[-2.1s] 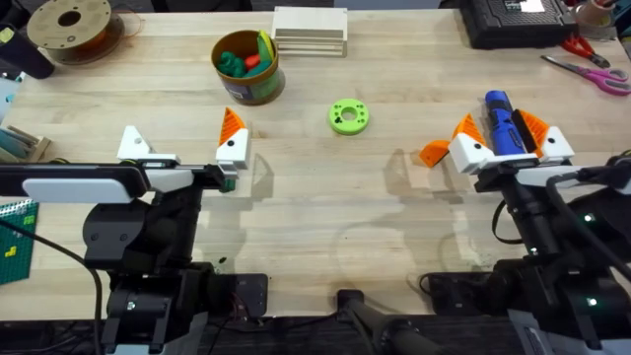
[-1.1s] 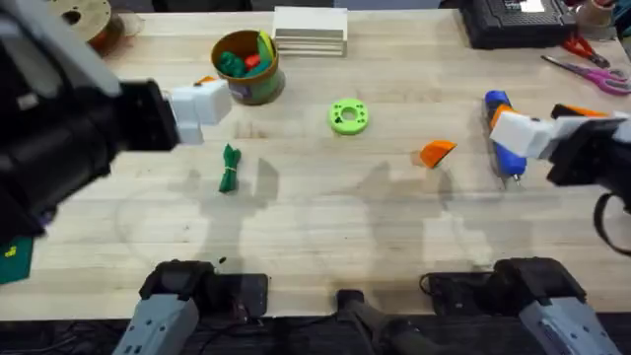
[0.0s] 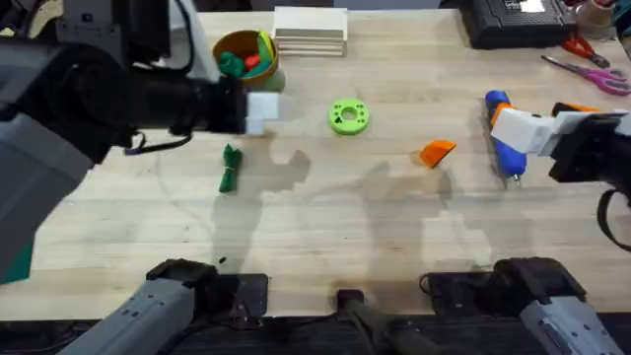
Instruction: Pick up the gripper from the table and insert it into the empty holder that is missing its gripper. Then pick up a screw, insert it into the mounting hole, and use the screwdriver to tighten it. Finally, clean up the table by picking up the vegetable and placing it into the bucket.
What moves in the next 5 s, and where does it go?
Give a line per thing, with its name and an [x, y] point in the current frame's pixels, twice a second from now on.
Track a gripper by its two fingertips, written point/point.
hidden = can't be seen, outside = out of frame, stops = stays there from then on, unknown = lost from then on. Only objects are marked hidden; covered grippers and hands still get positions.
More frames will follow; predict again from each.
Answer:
left gripper: [235, 110]/[276, 112] [280, 62]/[335, 70] [249, 16]/[348, 39] [229, 83]/[328, 119] [233, 106]/[323, 140] [236, 125]/[319, 156] [236, 125]/[319, 156] [253, 133]/[331, 175] [271, 140]/[342, 194] [278, 143]/[346, 201] [278, 143]/[346, 201]
right gripper: [500, 104]/[557, 103] [500, 104]/[557, 103] [500, 104]/[557, 103] [500, 104]/[557, 103] [500, 104]/[557, 103] [500, 104]/[557, 103] [500, 104]/[557, 103] [480, 114]/[534, 108] [460, 125]/[510, 113] [442, 135]/[488, 125] [425, 146]/[465, 142]

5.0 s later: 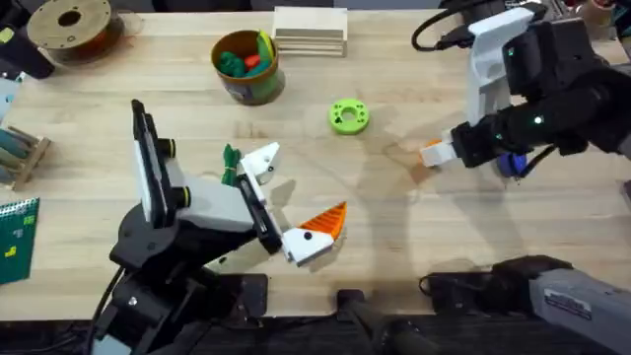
orange gripper finger piece: [437, 153] [437, 153] [438, 149] [430, 137] [369, 130] [328, 142] [298, 158] [290, 160] [281, 158] stops
left gripper: [278, 143]/[346, 201] [278, 143]/[346, 201] [278, 143]/[346, 201] [278, 143]/[346, 201] [278, 143]/[346, 201] [276, 142]/[345, 199] [275, 141]/[344, 197] [277, 143]/[345, 199] [278, 142]/[343, 194] [293, 147]/[344, 196] [308, 152]/[346, 199]
right gripper: [425, 146]/[465, 142] [431, 151]/[454, 147] [438, 148]/[446, 147] [431, 132]/[437, 137] [373, 124]/[377, 131] [333, 136]/[337, 144] [303, 150]/[307, 159] [295, 153]/[299, 162] [281, 150]/[287, 161] [277, 144]/[290, 162] [273, 138]/[294, 163]

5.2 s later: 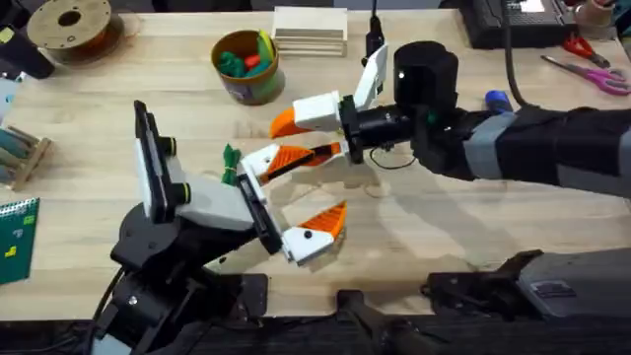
right gripper: [271, 136]/[296, 164] [301, 106]/[317, 127] [321, 95]/[353, 98] [326, 111]/[352, 107] [330, 123]/[350, 115] [332, 122]/[347, 116] [334, 121]/[344, 117] [334, 120]/[339, 118] [325, 119]/[330, 117] [316, 118]/[321, 117] [279, 147]/[284, 146]

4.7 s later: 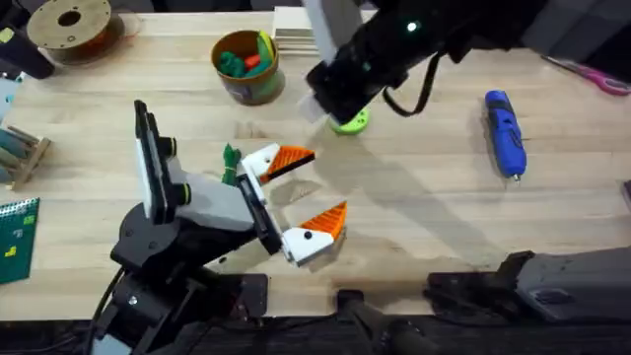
right gripper: [313, 117]/[317, 116] [275, 145]/[280, 144] [267, 147]/[272, 146] [264, 156]/[269, 155] [265, 158]/[270, 157] [265, 161]/[270, 160] [262, 164]/[273, 159] [255, 169]/[289, 148] [286, 152]/[324, 129] [342, 180]/[383, 148] [368, 193]/[398, 159]

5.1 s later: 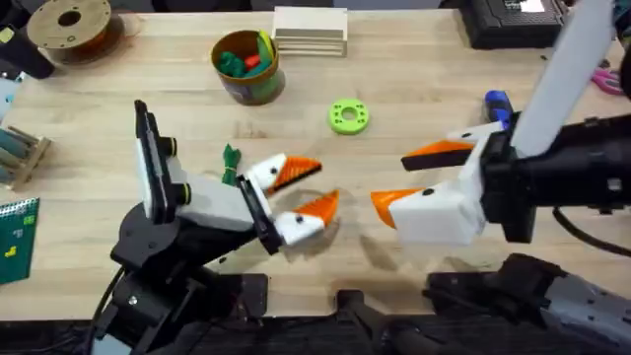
orange gripper finger piece: [294, 172] [303, 181] stops
small black screw: [273, 171] [280, 183] stops
blue electric screwdriver: [506, 134] [506, 134] [506, 134] [506, 134] [506, 134] [504, 134] [503, 134] [527, 111] [594, 54] [498, 42] [355, 46]
left gripper: [321, 166]/[338, 189] [328, 175]/[330, 177] stops
right gripper: [373, 195]/[401, 161] [386, 167]/[423, 145] [447, 122]/[490, 116] [484, 113]/[523, 107] [483, 114]/[519, 106] [484, 116]/[513, 109] [484, 117]/[507, 111] [510, 93]/[535, 89] [584, 15]/[611, 16] [503, 0]/[525, 0] [347, 11]/[369, 3]

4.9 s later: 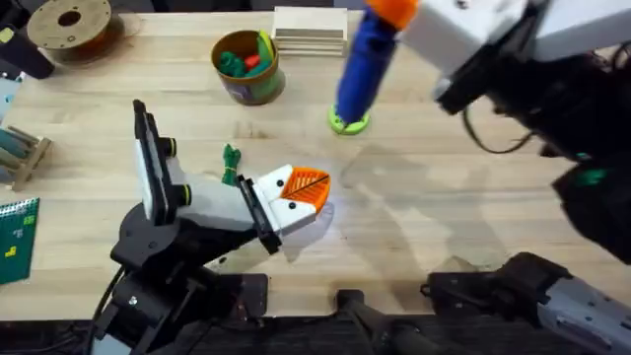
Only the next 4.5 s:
blue electric screwdriver: [373, 41] [286, 63] [273, 69] [272, 72] [270, 75] [296, 77] [363, 77] [430, 77] [448, 85] [434, 99]
right gripper: [369, 2]/[388, 0] [262, 47]/[290, 16] [247, 65]/[272, 30] [246, 68]/[271, 33] [244, 71]/[269, 36] [271, 74]/[294, 41] [341, 78]/[357, 49] [411, 81]/[421, 58] [427, 98]/[439, 63] [406, 122]/[427, 67]

